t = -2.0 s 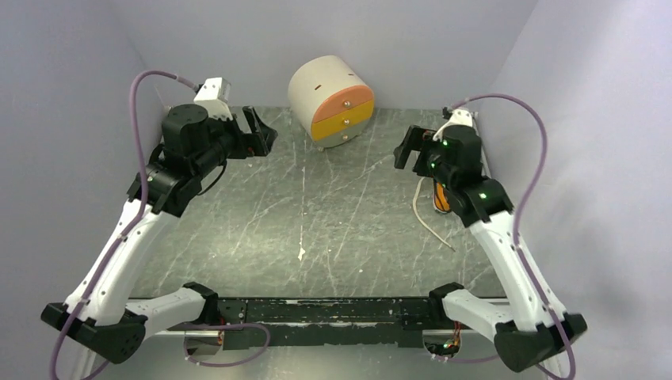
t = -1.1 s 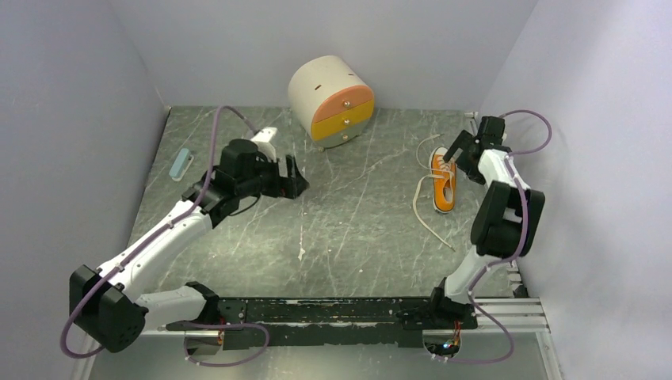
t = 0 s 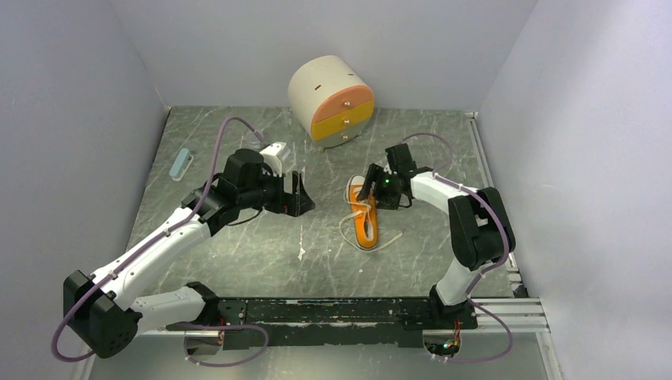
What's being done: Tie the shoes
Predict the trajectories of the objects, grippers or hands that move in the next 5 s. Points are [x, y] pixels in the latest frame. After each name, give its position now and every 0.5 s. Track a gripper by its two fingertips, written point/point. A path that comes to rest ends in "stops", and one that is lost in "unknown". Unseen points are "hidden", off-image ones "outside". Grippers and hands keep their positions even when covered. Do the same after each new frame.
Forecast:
robot's left gripper: [291, 199]/[314, 205] [301, 211]/[322, 214] [264, 201]/[290, 201] [248, 200]/[276, 200] [256, 206]/[283, 207] [276, 213]/[301, 209] [272, 215]/[296, 209] [284, 219]/[307, 220] [288, 220]/[312, 223] [293, 224]/[315, 226] [309, 213]/[326, 228]
robot's right gripper: [358, 198]/[376, 206] [360, 197]/[386, 198] [334, 241]/[350, 233] [329, 249]/[341, 240] [328, 247]/[328, 247] [311, 230]/[331, 227] [343, 169]/[361, 167] [363, 169]/[378, 177] [369, 174]/[369, 174] [343, 135]/[343, 135] [395, 148]/[395, 148]

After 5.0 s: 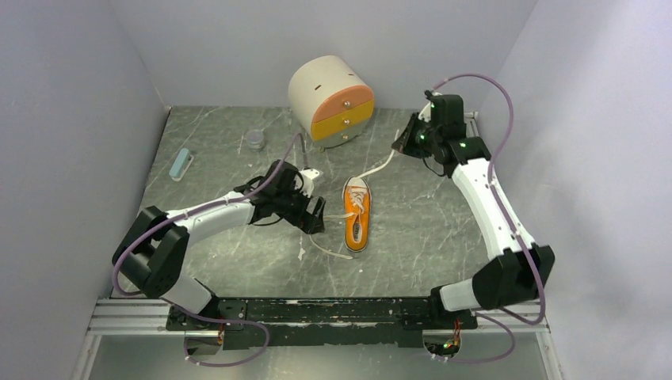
robot's left gripper: [306, 216]/[324, 229] [328, 213]/[335, 222] [334, 211]/[334, 211] [337, 218]/[337, 218] [342, 211]/[343, 211] [344, 213]/[344, 213] [339, 209]/[339, 209] [338, 207]/[338, 207] [344, 200]/[344, 200] [355, 202]/[356, 202] [362, 215]/[362, 215]
robot's right gripper: [393, 145]/[393, 145] [405, 157]/[405, 157] [390, 156]/[390, 156] [344, 159]/[344, 159] [325, 179]/[331, 181] [359, 199]/[368, 199] [358, 202]/[363, 199] [355, 209]/[360, 204] [357, 205]/[358, 205] [358, 204]/[358, 204] [361, 201]/[361, 201]

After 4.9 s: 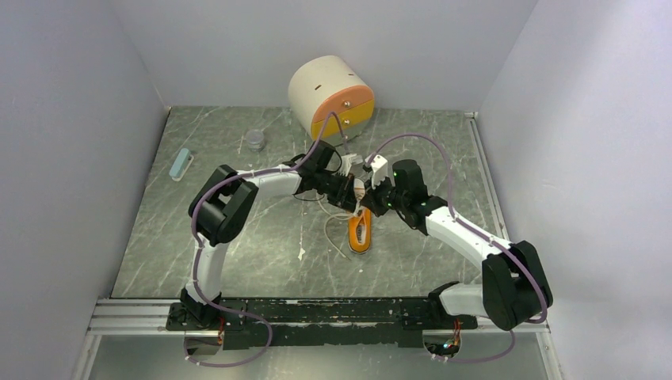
robot's left gripper: [361, 214]/[361, 214] [365, 215]/[366, 215] [364, 223]/[364, 223] [363, 224]/[364, 224] [366, 220]/[366, 220] [365, 220]/[365, 220] [346, 202]/[353, 206] [366, 218]/[372, 221] [358, 210]/[358, 210] [353, 217]/[353, 217] [353, 218]/[353, 218]
robot's right gripper: [361, 201]/[361, 201] [362, 202]/[362, 202] [379, 195]/[390, 197] [368, 216]/[372, 219] [365, 212]/[368, 215] [363, 210]/[363, 212] [367, 219]/[367, 220] [366, 220]/[366, 220] [372, 224]/[372, 224] [372, 239]/[378, 243] [365, 208]/[372, 206]

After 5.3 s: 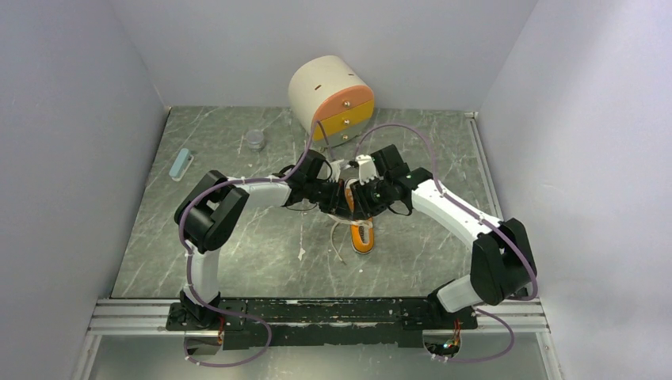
robot's left gripper: [353, 218]/[353, 218] [354, 217]/[354, 217] [354, 217]/[354, 217] [352, 217]/[352, 217] [351, 218]/[351, 218] [350, 219]/[350, 219] [351, 219]/[351, 219] [353, 216]/[353, 216] [353, 215]/[354, 215] [349, 217]/[353, 218] [333, 220]/[344, 232]
robot's right gripper: [354, 217]/[360, 213] [353, 225]/[359, 220] [360, 219]/[360, 219] [373, 216]/[373, 216] [388, 224]/[399, 226] [365, 218]/[377, 214] [361, 218]/[370, 216] [373, 217]/[373, 217] [373, 220]/[382, 221] [383, 222]/[383, 222] [386, 207]/[386, 207]

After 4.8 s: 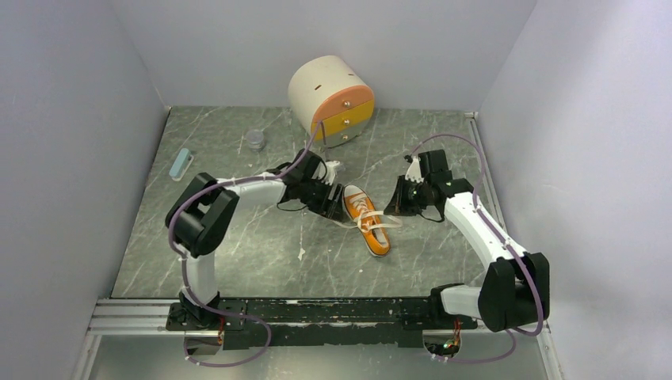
robot's left gripper: [332, 215]/[345, 221] [344, 220]/[353, 236] [348, 225]/[349, 225] [339, 238]/[340, 238] [312, 248]/[312, 248] [295, 241]/[296, 241] [282, 225]/[308, 228] [332, 225]/[345, 237] [337, 226]/[341, 231] stops
robot's right gripper: [386, 212]/[386, 212] [384, 207]/[384, 207] [387, 198]/[387, 198] [406, 163]/[406, 163] [425, 176]/[425, 176] [435, 206]/[435, 206] [421, 197]/[437, 209] [386, 234]/[396, 238] [377, 235]/[392, 244] [404, 207]/[418, 222] [408, 214]/[409, 214]

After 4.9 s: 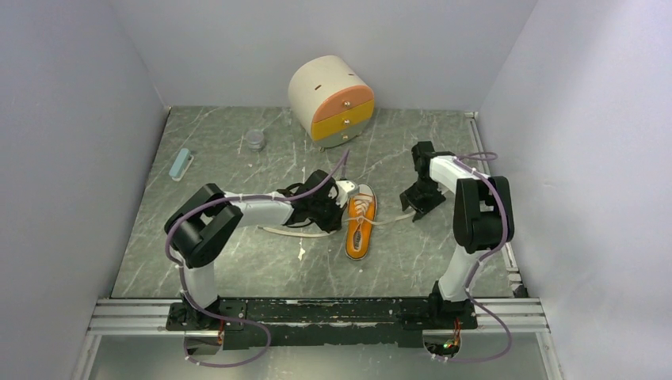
robot's left gripper: [340, 227]/[341, 227] [343, 218]/[343, 218] [345, 215]/[345, 215] [353, 205]/[353, 205] [350, 216]/[350, 216] [355, 209]/[355, 209] [354, 216]/[354, 217] [356, 210]/[356, 210] stops
robot's right gripper: [406, 211]/[415, 220] [406, 203]/[406, 203] [339, 175]/[339, 175] [309, 198]/[309, 198] [308, 202]/[321, 203] [363, 204]/[379, 202] [342, 227]/[347, 212] [316, 233]/[317, 224] [317, 217]/[319, 211] [312, 215]/[312, 215] [315, 223]/[315, 223]

